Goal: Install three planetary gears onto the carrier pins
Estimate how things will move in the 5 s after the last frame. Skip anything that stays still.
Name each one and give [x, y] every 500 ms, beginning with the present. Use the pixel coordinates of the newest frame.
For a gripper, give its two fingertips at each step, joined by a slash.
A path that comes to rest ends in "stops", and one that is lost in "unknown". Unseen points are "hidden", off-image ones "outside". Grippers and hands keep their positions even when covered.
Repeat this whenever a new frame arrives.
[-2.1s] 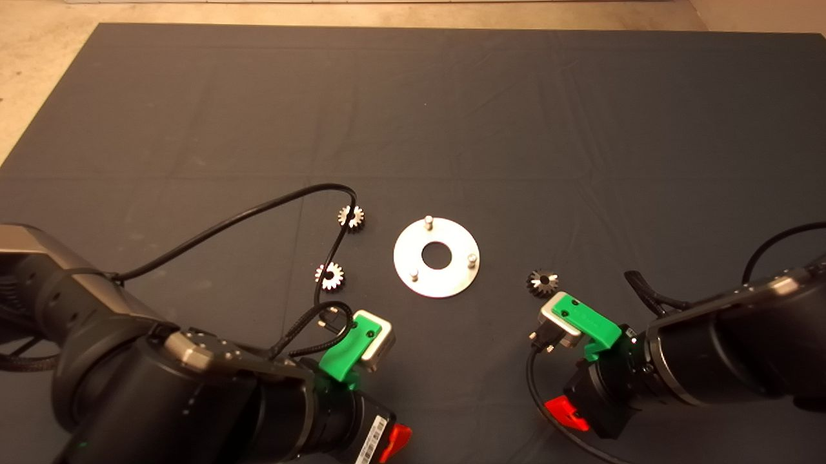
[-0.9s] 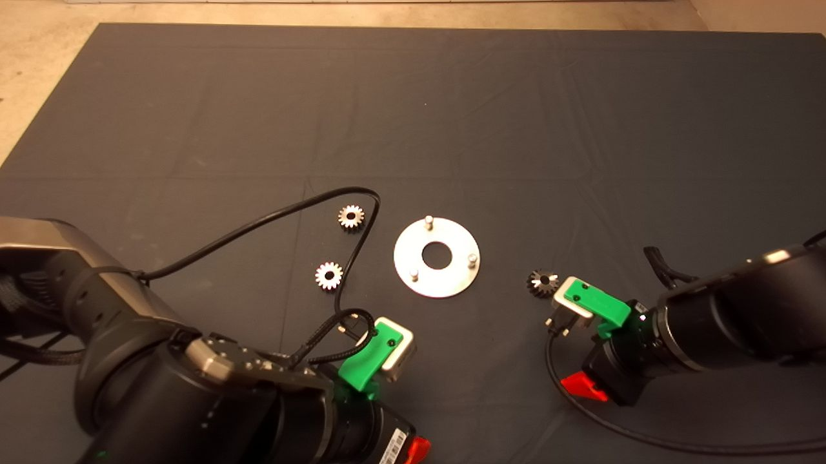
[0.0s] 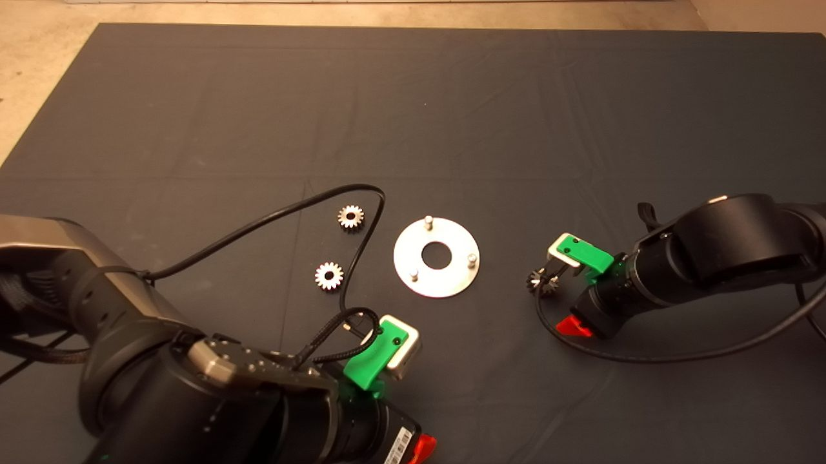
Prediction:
small metal gear: [542, 282] [542, 282] [542, 282] [542, 282] [542, 282] [542, 282] [542, 282] [542, 282] [542, 281] [542, 280] [533, 241]
robot's right gripper: [563, 326]/[591, 294] [555, 308]/[584, 280] [535, 304]/[563, 275] [536, 302]/[564, 273] [535, 295]/[560, 272] [534, 291]/[554, 272] [536, 289]/[553, 274] [537, 288]/[552, 275] [537, 291]/[550, 278] [537, 293]/[549, 280] [535, 242]/[547, 228]

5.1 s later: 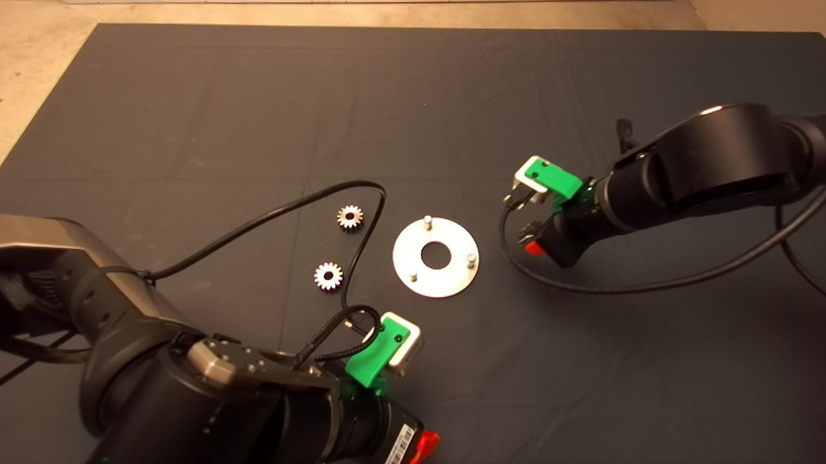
small metal gear: [532, 236] [511, 241] [489, 246] [470, 251] [475, 248] [474, 257] [473, 256] [472, 257] stops
robot's right gripper: [528, 245]/[540, 231] [485, 250]/[497, 235] [476, 248]/[487, 233] [470, 259]/[482, 244] [478, 256]/[489, 241] [475, 266]/[486, 251] [473, 263]/[484, 249] [469, 261]/[480, 247] [470, 264]/[480, 250] stops

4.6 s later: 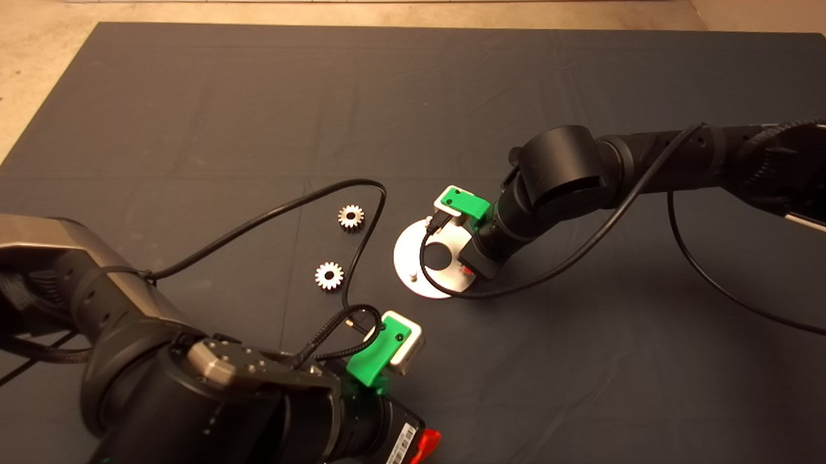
robot's left gripper: [376, 395]/[429, 434] [376, 395]/[429, 434] [375, 395]/[428, 433] [375, 395]/[428, 433] [375, 395]/[428, 433] [375, 395]/[428, 433] [375, 395]/[428, 433] [372, 394]/[425, 431] [326, 365]/[375, 397] [319, 354]/[366, 389] [323, 337]/[366, 377]
robot's right gripper: [469, 266]/[480, 252] [469, 271]/[480, 257] [469, 272]/[481, 257] [467, 273]/[482, 256] [465, 277]/[484, 252] [466, 282]/[488, 252] [481, 279]/[507, 246] [570, 325]/[595, 285] [604, 327]/[634, 288] [588, 327]/[622, 296] [584, 329]/[618, 297]

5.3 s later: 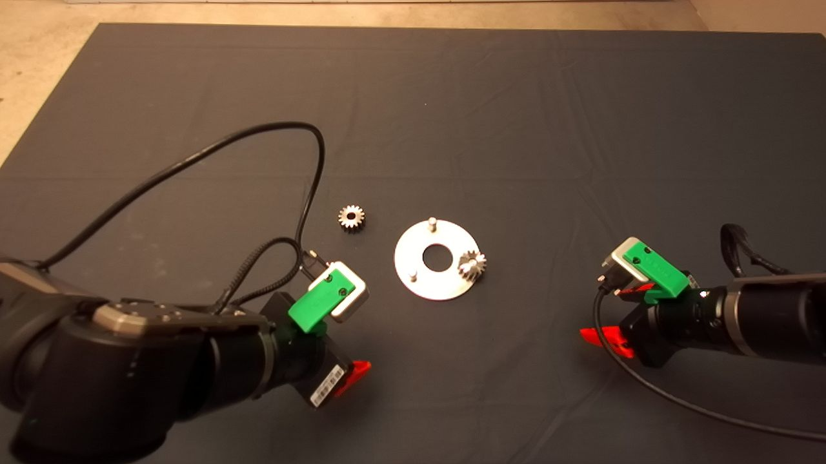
robot's left gripper: [320, 317]/[361, 358] [314, 290]/[353, 327] [296, 267]/[334, 298] [293, 264]/[331, 295] [296, 262]/[333, 292] [304, 261]/[341, 289] [307, 265]/[343, 292] [312, 264]/[347, 290] [316, 264]/[347, 288] [321, 270]/[346, 289] [323, 272]/[343, 286]
robot's right gripper: [587, 329]/[621, 298] [598, 350]/[631, 320] [604, 350]/[636, 319] [604, 350]/[637, 319] [604, 349]/[637, 318] [604, 349]/[637, 318] [604, 349]/[637, 318] [606, 348]/[639, 318] stops

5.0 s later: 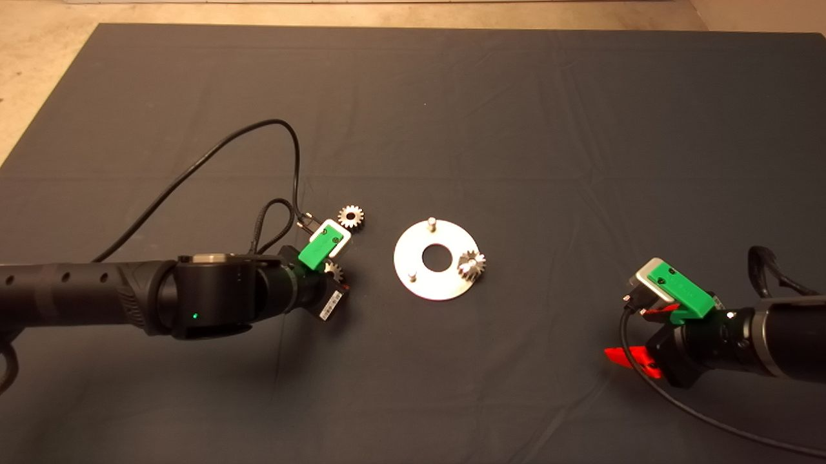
small metal gear: [330, 275] [330, 275] [331, 276] [340, 280] [365, 273] [392, 275] [406, 269] [412, 268] stops
robot's left gripper: [323, 272]/[343, 286] [324, 273]/[341, 285] [325, 274]/[339, 285] [331, 284]/[343, 294] [364, 270]/[376, 282] [393, 274]/[405, 287] [401, 269]/[413, 281] [407, 263]/[418, 274] [408, 269]/[419, 280] [410, 269]/[421, 280] [416, 267]/[427, 277]
robot's right gripper: [611, 348]/[644, 317] [611, 348]/[644, 317] [611, 348]/[644, 317] [623, 348]/[657, 317] [625, 348]/[659, 317] [625, 348]/[658, 317] [626, 348]/[659, 317] [629, 347]/[663, 317] stops

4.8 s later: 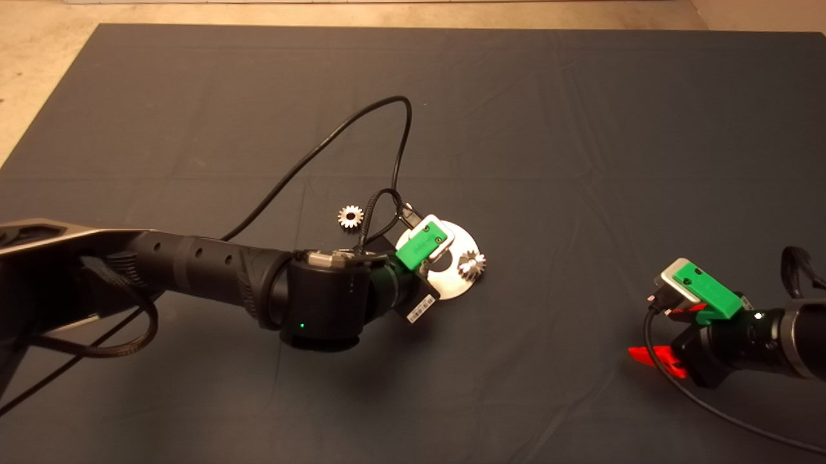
robot's right gripper: [635, 347]/[669, 317] [642, 347]/[677, 317] [647, 347]/[682, 317] [648, 347]/[683, 317] stops

